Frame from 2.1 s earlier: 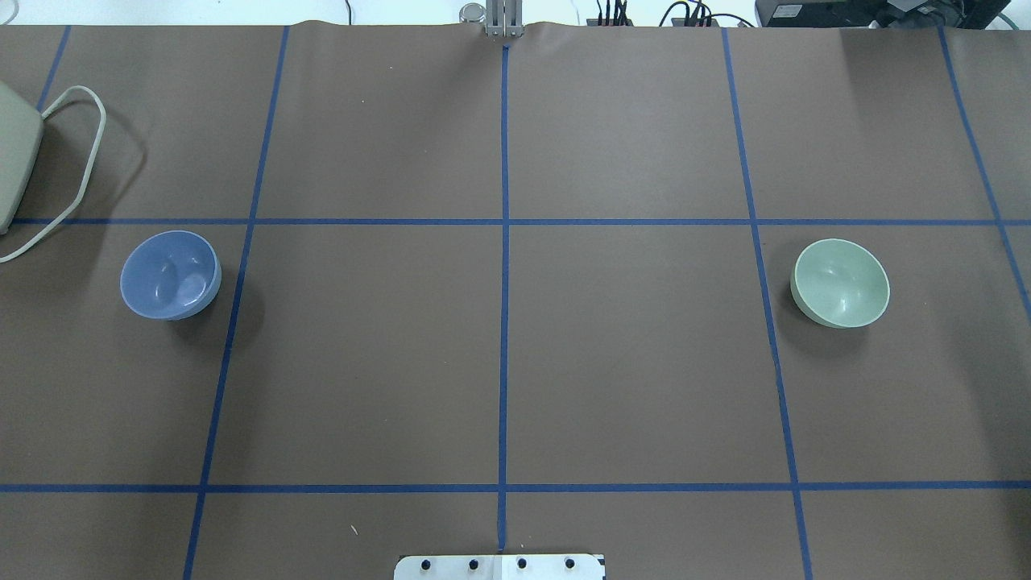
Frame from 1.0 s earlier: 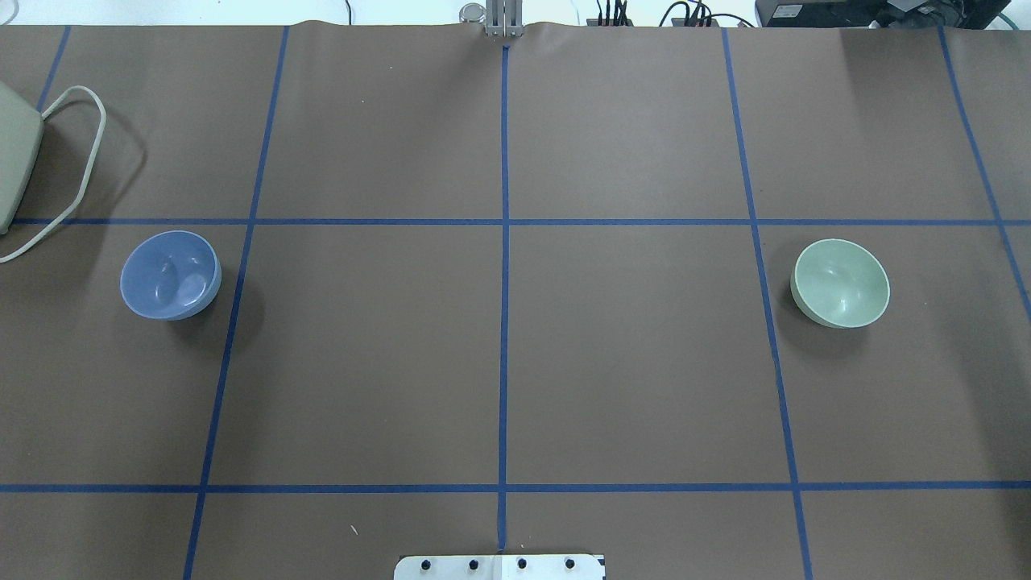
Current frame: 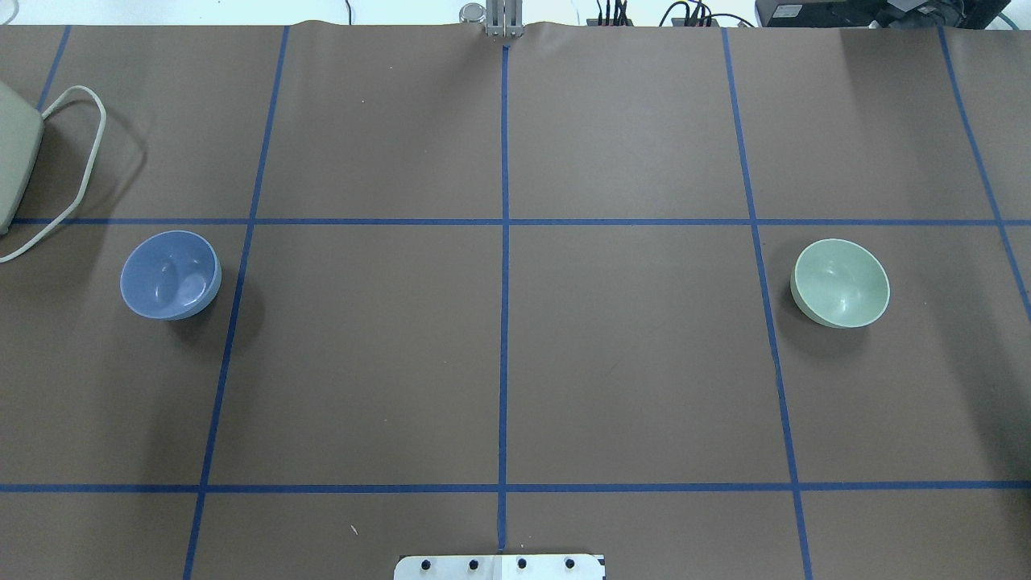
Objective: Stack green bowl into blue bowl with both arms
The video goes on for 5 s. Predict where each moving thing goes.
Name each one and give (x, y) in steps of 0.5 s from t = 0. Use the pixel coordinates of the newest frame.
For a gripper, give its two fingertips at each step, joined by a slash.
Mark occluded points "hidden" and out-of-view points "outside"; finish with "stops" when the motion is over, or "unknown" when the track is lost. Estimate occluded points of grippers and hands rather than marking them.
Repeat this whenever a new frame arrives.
blue bowl: (171, 275) (171, 275) (171, 275) (171, 275) (196, 262) (295, 259) (442, 277) (509, 302) (511, 310) stops
robot's left gripper: outside outside/(15, 252) (72, 261)/(122, 275) (130, 259)/(168, 270) (166, 262)/(170, 264) (250, 240)/(252, 240) (402, 277)/(404, 277) (471, 303)/(473, 304) (465, 306)/(481, 307) (371, 267)/(431, 276) (122, 212)/(178, 239)
robot's right gripper: outside (997, 220)/outside (969, 231)/(1029, 218) (967, 231)/(1027, 218) (966, 230)/(1025, 216) (964, 228)/(1023, 215) (964, 228)/(1023, 215) (964, 228)/(1023, 215) (964, 228)/(1023, 215) (962, 228)/(1021, 215) (951, 233)/(1006, 217)

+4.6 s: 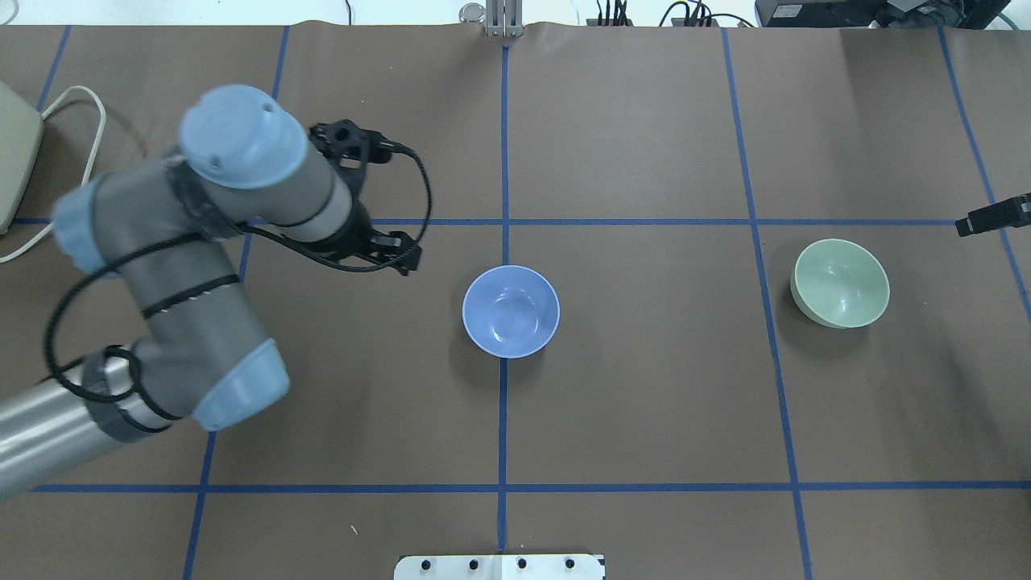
green bowl: (839, 284) (839, 284) (839, 284) (839, 284) (839, 284) (838, 285) (791, 250) (660, 211) (534, 249) (496, 289) (504, 306)
robot's left gripper: (322, 253)/(383, 266) (25, 195)/(79, 225) outside outside outside outside outside outside stops
robot's right gripper: (962, 228)/(1020, 215) (944, 235)/(999, 220) (915, 248)/(969, 233) (884, 267)/(935, 250) (872, 279)/(908, 266) (876, 276)/(880, 274) (843, 252)/(846, 251) (698, 209)/(701, 209) (562, 252)/(565, 252) (542, 310)/(546, 310) (550, 314)/(553, 315)

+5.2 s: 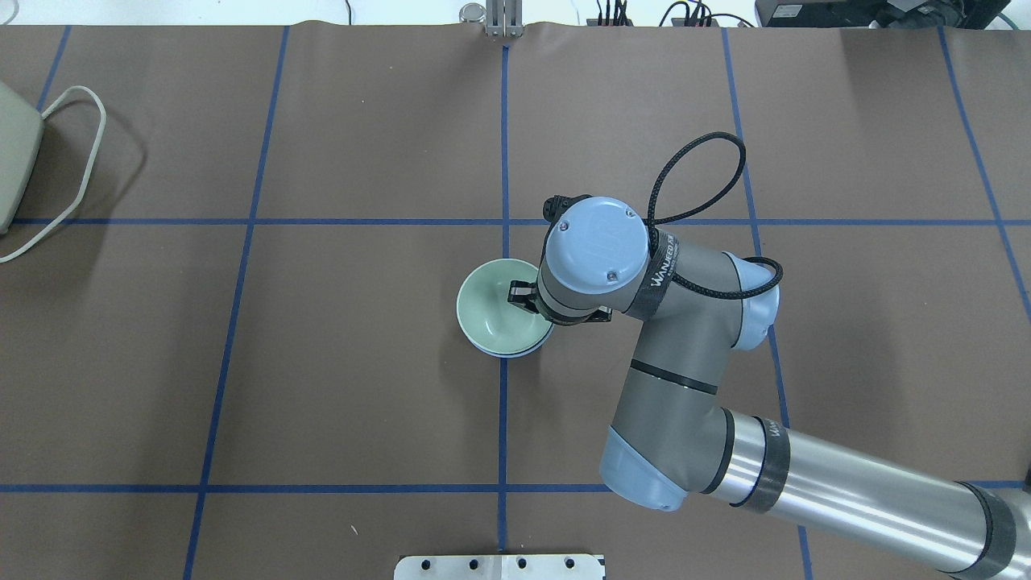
robot's right gripper: (551, 314)/(555, 315) (552, 315)/(555, 315) (557, 295)/(566, 296) (577, 230)/(626, 239) (673, 159)/(738, 164) (860, 141)/(925, 141) outside outside outside stops

